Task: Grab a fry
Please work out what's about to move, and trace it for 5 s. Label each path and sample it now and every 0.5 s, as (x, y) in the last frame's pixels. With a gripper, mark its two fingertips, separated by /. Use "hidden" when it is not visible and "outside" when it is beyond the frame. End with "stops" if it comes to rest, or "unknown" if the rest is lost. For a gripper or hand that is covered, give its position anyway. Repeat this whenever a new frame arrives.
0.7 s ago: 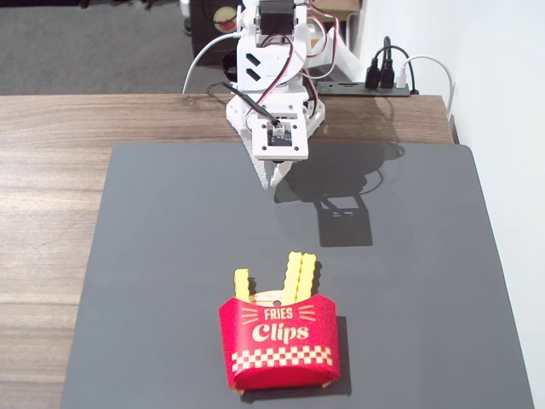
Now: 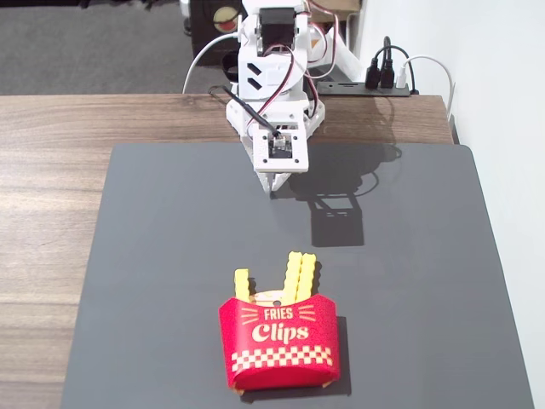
yellow crinkle fry clip: (244, 309) (244, 309) (244, 309) (244, 309) (244, 309) (244, 309) (244, 309) (247, 305) (252, 295) (259, 277) (266, 228)
gripper: (270, 189)/(270, 189) (262, 176)/(263, 176) (239, 186)/(254, 188) (224, 217)/(259, 221) (232, 263)/(267, 266) (236, 282)/(271, 285) (233, 291)/(256, 293) (232, 292)/(239, 293) (239, 279)/(246, 280) (258, 244)/(264, 245) (264, 201)/(271, 201)

